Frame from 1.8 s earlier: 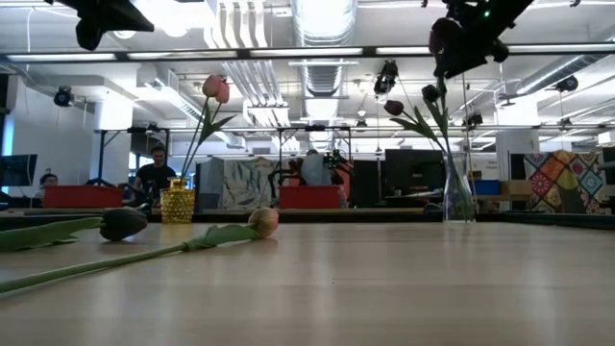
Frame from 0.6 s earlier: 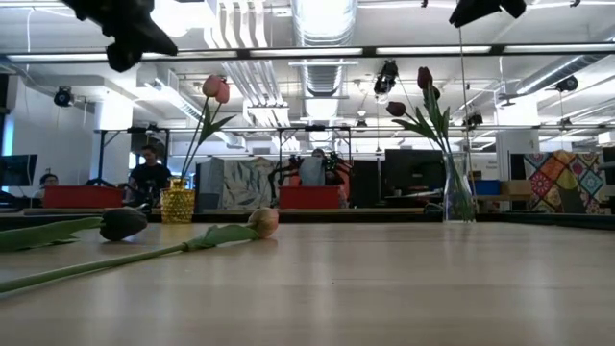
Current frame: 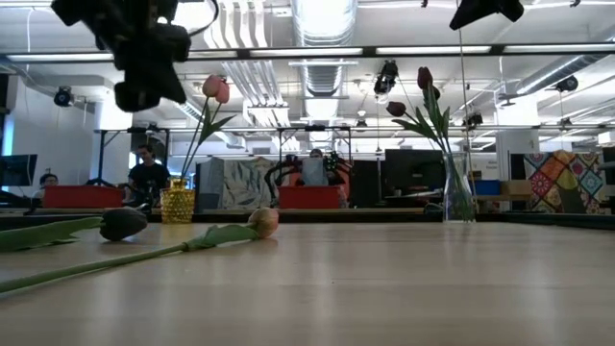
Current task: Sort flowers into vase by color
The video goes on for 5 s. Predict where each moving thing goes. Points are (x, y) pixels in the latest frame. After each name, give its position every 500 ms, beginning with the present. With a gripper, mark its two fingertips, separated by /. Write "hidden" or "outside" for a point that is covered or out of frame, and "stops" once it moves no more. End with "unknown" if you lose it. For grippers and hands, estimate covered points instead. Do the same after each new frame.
peach flower bud with stem: (163, 251) (163, 251) (163, 251) (163, 251) (163, 249) (163, 246) (163, 242) (165, 210) (169, 134) (175, 90) (179, 94)
robot's left gripper: (181, 100)/(181, 100) (162, 139)/(162, 139) (193, 148)/(193, 147) (193, 162)/(214, 157) (210, 181)/(237, 174) (229, 213)/(254, 209) (231, 239)/(245, 239) (237, 178)/(238, 178) (219, 85)/(219, 85) (184, 62)/(184, 62) (190, 56)/(190, 56)
robot's right gripper: (451, 31)/(451, 31) (440, 35)/(440, 36) (441, 28)/(441, 28) (439, 19)/(439, 20) (437, 16)/(437, 16) (436, 16)/(436, 17) (435, 19)/(435, 19) (434, 21)/(434, 21) (422, 6)/(422, 6) (414, 6)/(415, 6) (412, 11)/(412, 11)

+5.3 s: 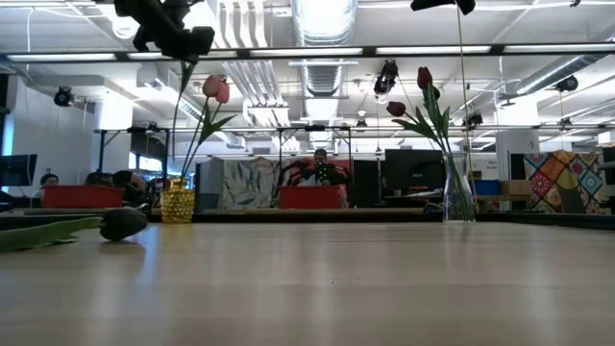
peach flower bud with stem: (180, 96) (182, 114) (184, 123) (181, 132) (178, 138) (175, 150) (173, 160) stops
robot's left gripper: (196, 61)/(196, 61) (203, 77)/(203, 77) (202, 91)/(202, 91) (196, 95)/(196, 95) (185, 99)/(190, 99) (168, 99)/(181, 100) (161, 88)/(171, 86) (174, 85)/(178, 81) (117, 110)/(118, 109) (61, 178)/(69, 176) (72, 228)/(87, 227)

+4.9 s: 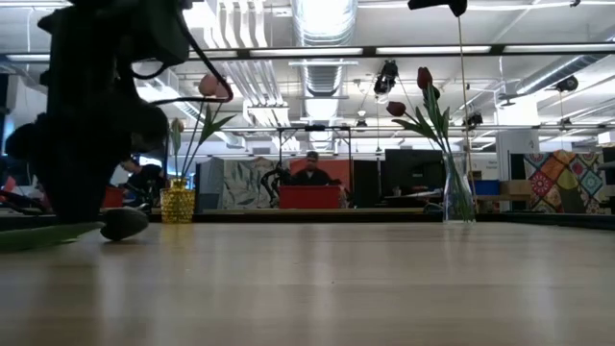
black-purple tulip: (44, 235) (37, 230) (108, 173) (180, 122) (252, 70) (286, 37) (289, 24) (291, 19) (315, 15) (354, 12) (430, 19)
robot's left gripper: (66, 224)/(82, 223) (61, 242)/(66, 242) (179, 158)/(180, 158) (265, 58)/(265, 58) (282, 18)/(282, 18) outside outside outside outside outside outside
robot's right gripper: (409, 9)/(409, 9) (409, 9)/(409, 9) (407, 8)/(407, 8) (384, 15)/(384, 16) outside/(342, 3) outside outside/(293, 2) outside/(284, 4) outside outside/(342, 0) (420, 4)/(420, 4)

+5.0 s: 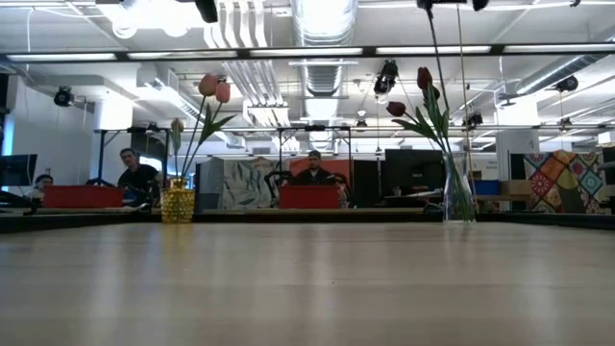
black-purple tulip: (430, 19) (444, 77) (445, 99) (448, 119) (446, 128) (439, 133) stops
robot's right gripper: (420, 4)/(420, 4) (435, 48)/(435, 48) (434, 74)/(434, 74) (440, 102)/(443, 102) (451, 103)/(459, 105) (475, 67)/(484, 74) (534, 62)/(534, 63) (519, 79)/(519, 80) outside outside outside

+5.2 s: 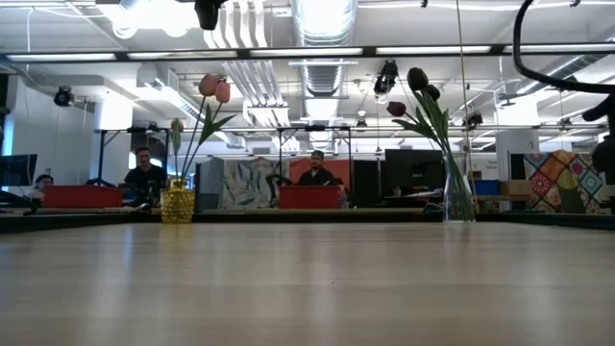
pink tulip: hidden (594, 151) (480, 65) (381, 22) (331, 2) (303, 3) (297, 2) (291, 2) (258, 8) (194, 38) (174, 85)
robot's left gripper: outside outside outside outside outside outside outside outside outside (197, 30)/(197, 30) (182, 78)/(182, 78)
robot's right gripper: outside outside (446, 37)/(447, 38) outside outside outside outside outside outside outside outside

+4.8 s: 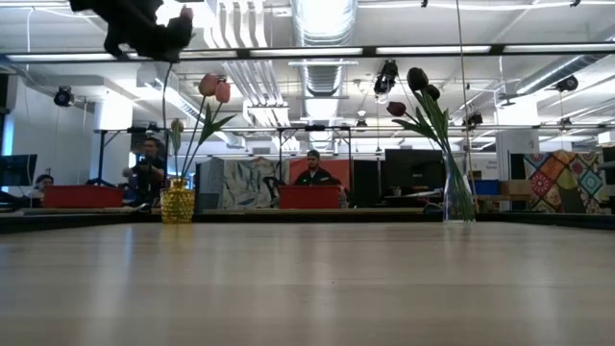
pink tulip: (168, 73) (183, 104) (187, 122) (192, 139) (195, 150) stops
robot's left gripper: (178, 60)/(178, 60) (191, 92)/(191, 92) (198, 113)/(198, 113) (189, 119)/(196, 119) (181, 120)/(191, 121) (195, 76)/(197, 74) (232, 35)/(232, 35) (226, 42)/(226, 42) (195, 79)/(195, 79) (172, 107)/(172, 107) (165, 105)/(165, 105)
robot's right gripper: outside outside outside outside outside outside (370, 14)/(370, 14) (413, 72)/(413, 72) (451, 108)/(451, 108) (469, 102)/(469, 102) (469, 107)/(469, 107)

